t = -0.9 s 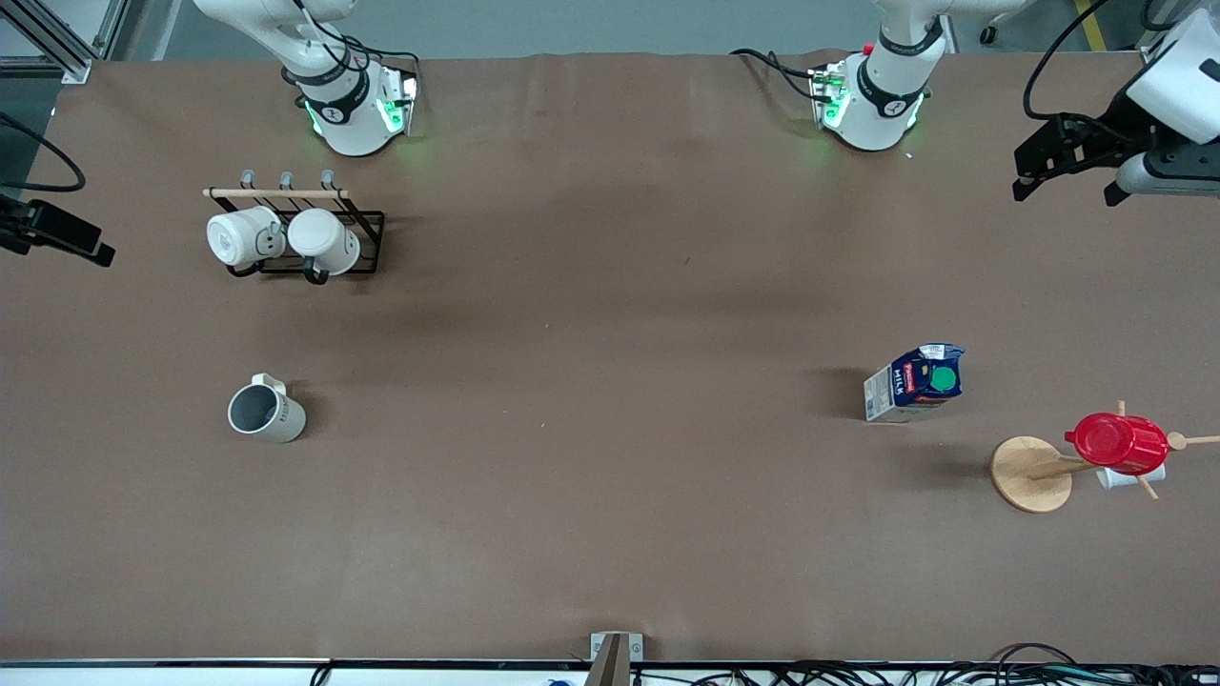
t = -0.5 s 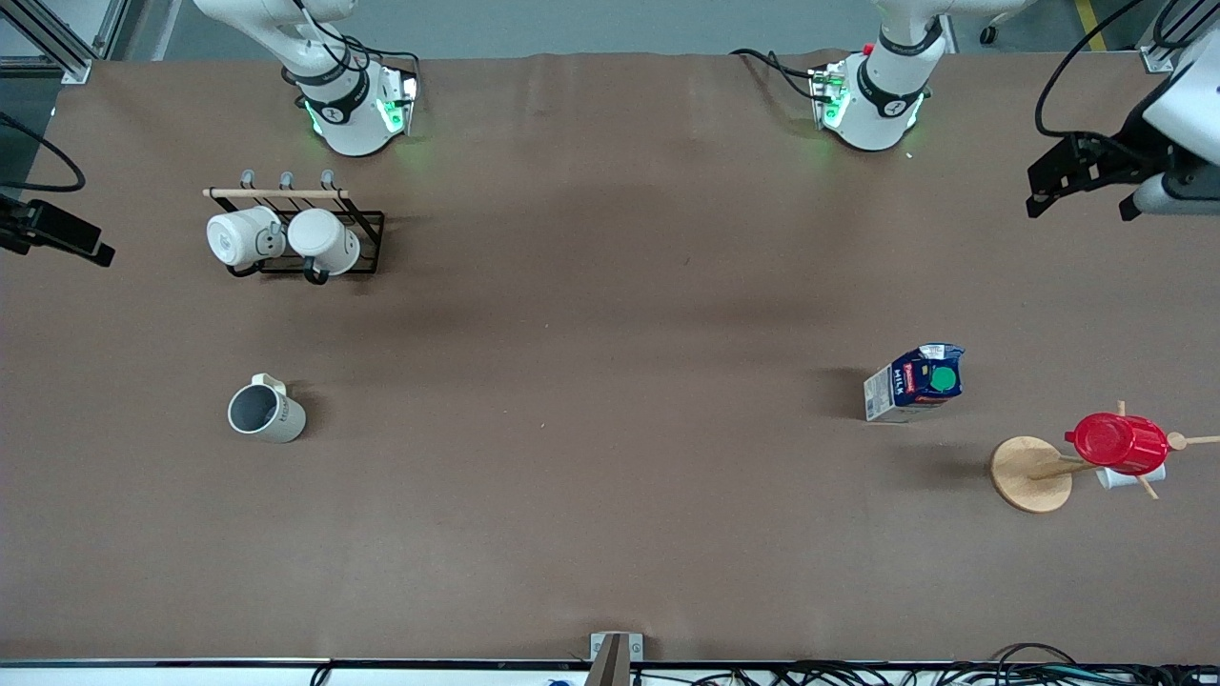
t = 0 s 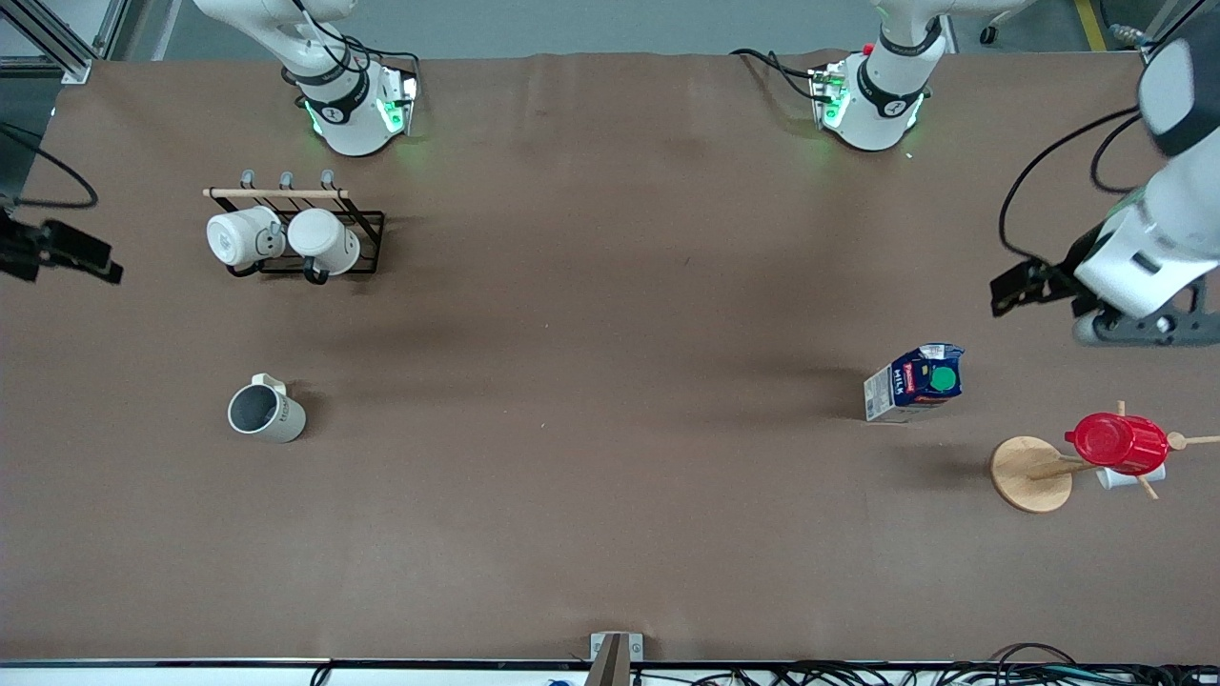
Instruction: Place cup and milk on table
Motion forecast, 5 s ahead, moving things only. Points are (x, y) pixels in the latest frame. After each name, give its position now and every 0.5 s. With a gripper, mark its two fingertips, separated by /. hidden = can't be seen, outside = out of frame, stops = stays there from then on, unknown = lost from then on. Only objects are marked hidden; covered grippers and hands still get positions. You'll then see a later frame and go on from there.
grey mug: (265, 410) (265, 410) (265, 410) (265, 410) (273, 405) (315, 396) (420, 389) (525, 381) (584, 376) (592, 372) (595, 372)
blue and white milk carton: (913, 383) (913, 383) (913, 383) (913, 383) (913, 383) (907, 382) (886, 378) (865, 374) (821, 369) (752, 364) (703, 367)
robot's left gripper: (998, 309)/(1073, 309) (944, 362)/(1008, 364) (923, 374)/(982, 376) (918, 374)/(970, 376) (921, 375)/(959, 376) (922, 376)/(949, 376) (919, 376)/(941, 377) (895, 370)/(918, 371) (820, 351)/(842, 351) (740, 343)/(762, 341) (714, 358)/(736, 356)
robot's right gripper: (40, 274)/(117, 276) (123, 400)/(186, 389) (182, 427)/(236, 411) (214, 425)/(255, 411) (243, 419)/(245, 418) (278, 399)/(281, 399) (420, 370)/(422, 370) (540, 370)/(542, 370) (572, 365)/(575, 365) (568, 365)/(585, 368) (512, 348)/(567, 362)

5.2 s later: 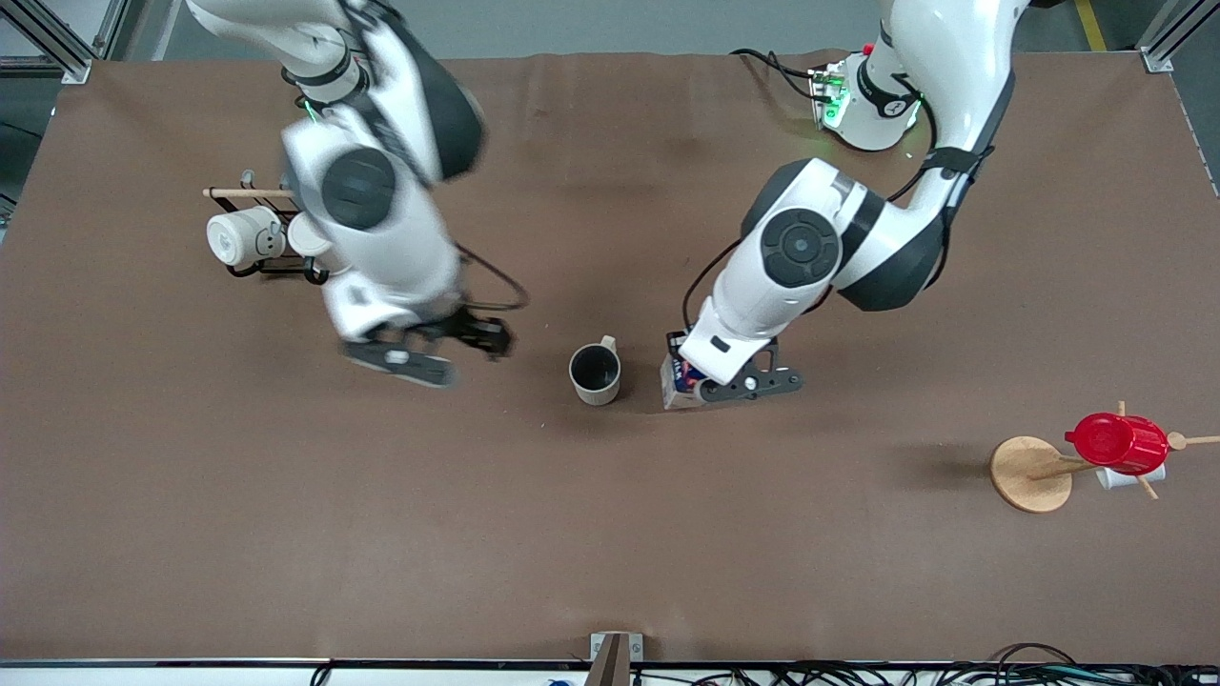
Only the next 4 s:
blue and white milk carton: (688, 370) (653, 366) stops
robot's left gripper: (693, 358)/(715, 355) (654, 355)/(676, 352) (646, 355)/(668, 352) (637, 353)/(658, 350) (629, 355)/(667, 350) (674, 379)/(736, 364) (879, 338)/(954, 328) (1008, 265)/(1093, 265) (1027, 229)/(1109, 225)
robot's right gripper: (432, 336)/(493, 354) (157, 303)/(225, 329) (36, 273)/(111, 287) (33, 271)/(109, 282) (37, 261)/(113, 273) (37, 261)/(113, 272) (38, 260)/(114, 271) (42, 254)/(120, 260) (42, 253)/(119, 259)

